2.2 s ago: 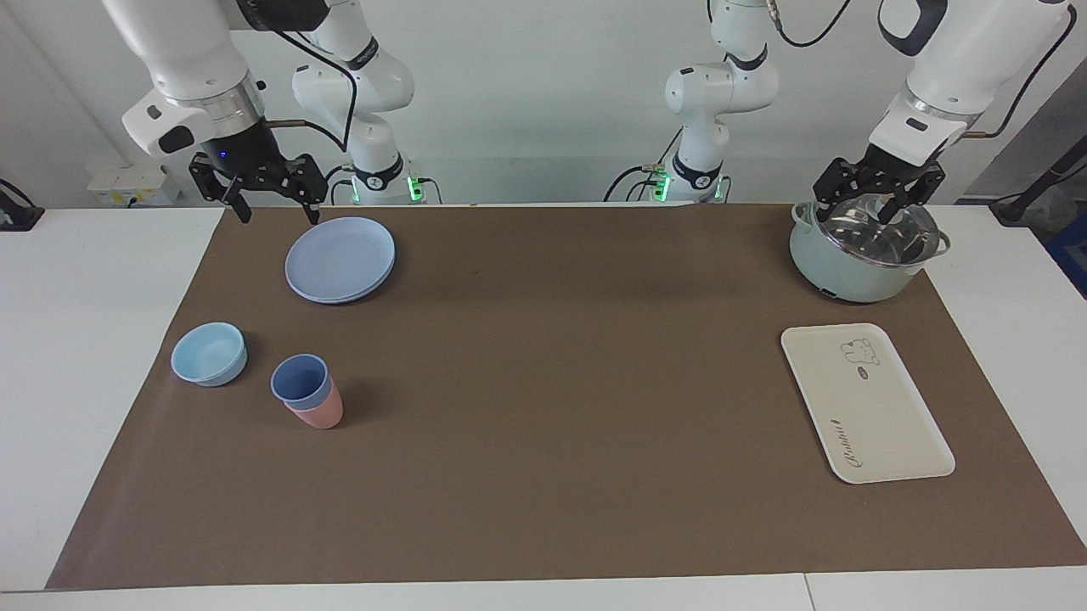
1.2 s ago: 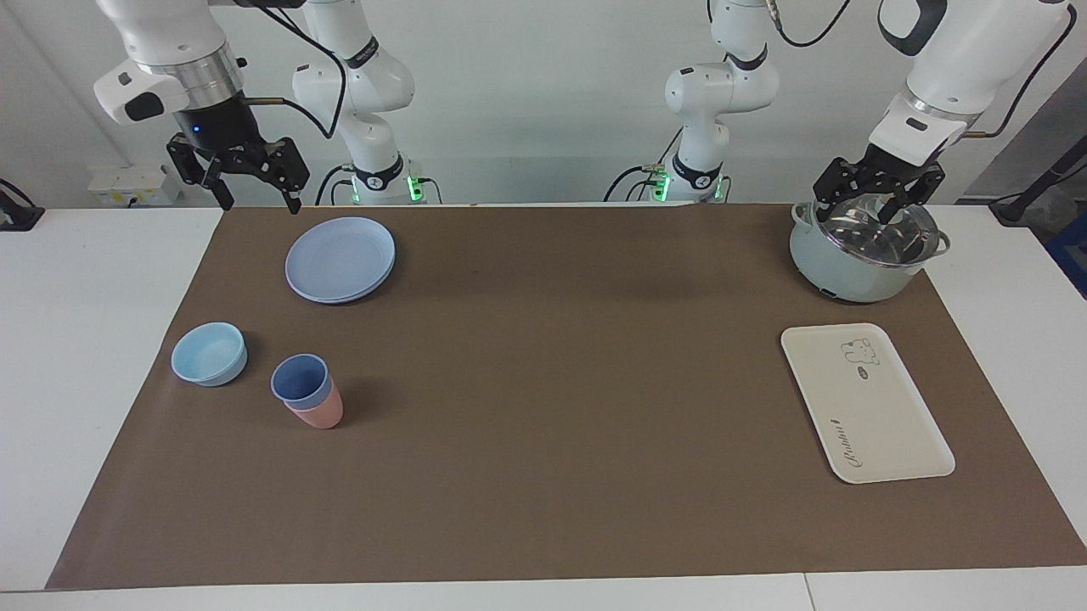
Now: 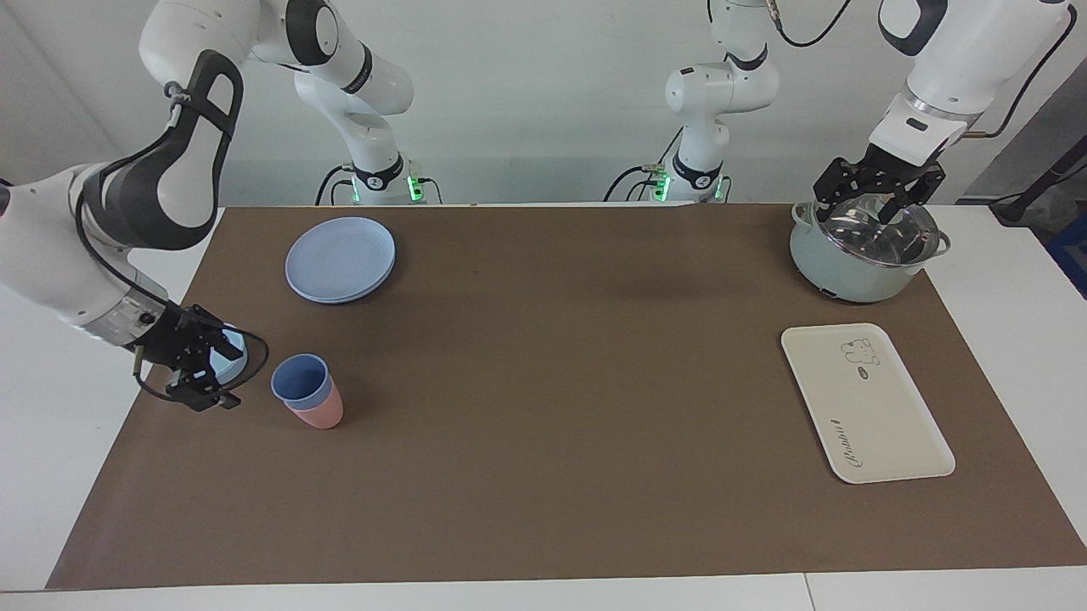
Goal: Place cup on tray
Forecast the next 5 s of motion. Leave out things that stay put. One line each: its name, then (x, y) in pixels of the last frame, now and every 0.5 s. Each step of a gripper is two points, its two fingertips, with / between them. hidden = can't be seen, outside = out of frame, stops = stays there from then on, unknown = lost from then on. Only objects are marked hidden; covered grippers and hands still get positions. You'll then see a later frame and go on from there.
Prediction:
blue cup: (304, 385) (304, 385) (304, 385) (313, 390) (334, 379) (355, 368) (437, 343) (545, 297) (574, 287) stops
pink cup: (311, 397) (311, 397) (311, 397) (318, 399) (339, 390) (360, 382) (438, 358) (543, 316) (569, 305) stops
robot's left gripper: (824, 217)/(882, 219) (824, 217)/(882, 219) (824, 217)/(882, 219) (824, 217)/(882, 219) (824, 217)/(882, 219) (824, 217)/(882, 219) (824, 217)/(882, 219) (758, 221)/(815, 220) (603, 221)/(655, 224) (599, 262)/(639, 262) (594, 286)/(620, 285)
robot's right gripper: (237, 362)/(235, 406) (259, 390)/(255, 435) (296, 397)/(293, 441) (316, 392)/(312, 435) (336, 382)/(334, 418) (369, 371)/(370, 405) (467, 339)/(474, 374) (537, 298)/(546, 332) (565, 295)/(571, 330) stops

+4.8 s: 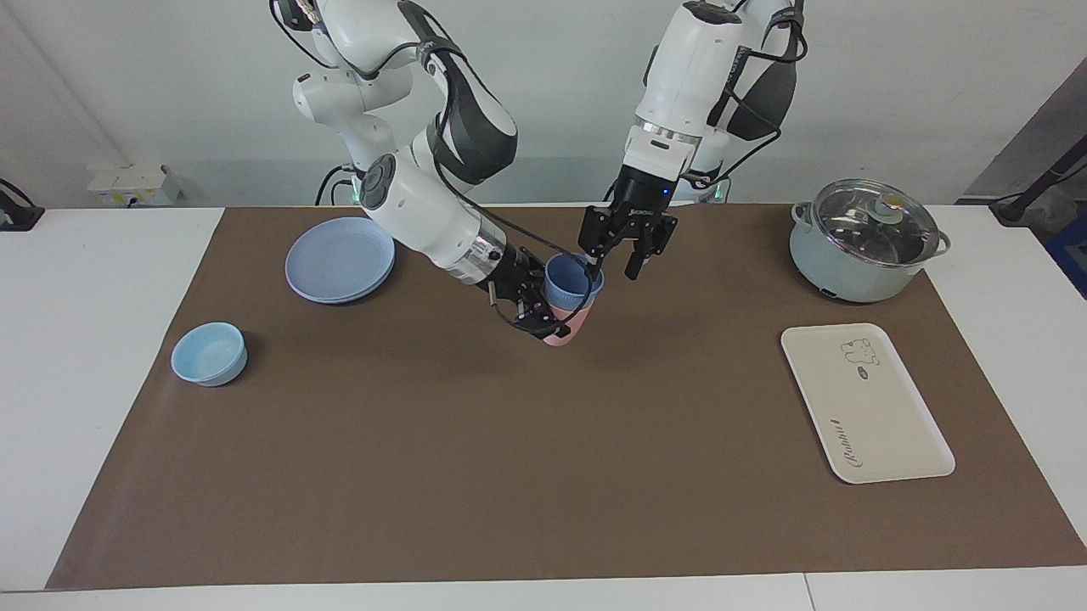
blue cup: (571, 290) (571, 290) (567, 287) (645, 255) (724, 224) (872, 336) (868, 362) stops
pink cup: (566, 309) (566, 309) (555, 316) (502, 337) (448, 358) (316, 384) (313, 391) stops
robot's left gripper: (592, 278)/(628, 277) (590, 289)/(600, 289) (594, 277)/(596, 277) (665, 198)/(668, 197) (856, 258)/(858, 258) (917, 343)/(920, 343) (893, 359)/(896, 359) (902, 337)/(937, 341) (858, 266)/(919, 275) (769, 251)/(826, 256) (789, 201)/(850, 204)
robot's right gripper: (560, 298)/(566, 332) (558, 299)/(564, 334) (552, 304)/(557, 339) (518, 323)/(517, 360) (397, 360)/(383, 398) (327, 374)/(305, 410) (335, 380)/(312, 415) (332, 379)/(300, 420) (325, 375)/(292, 415) (308, 357)/(279, 396) (314, 334)/(299, 371)

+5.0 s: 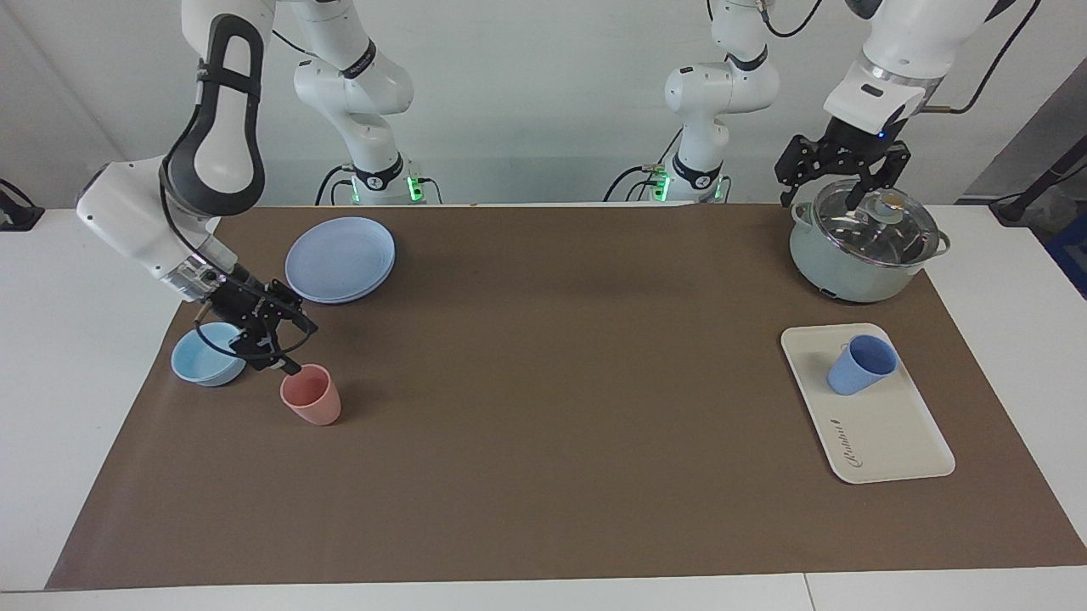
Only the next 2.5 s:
robot's left gripper: (789, 201)/(850, 204) (814, 210)/(876, 214) stops
robot's right gripper: (314, 334)/(299, 371) (335, 307)/(366, 329) (288, 287)/(341, 293) (247, 234)/(306, 239) stops

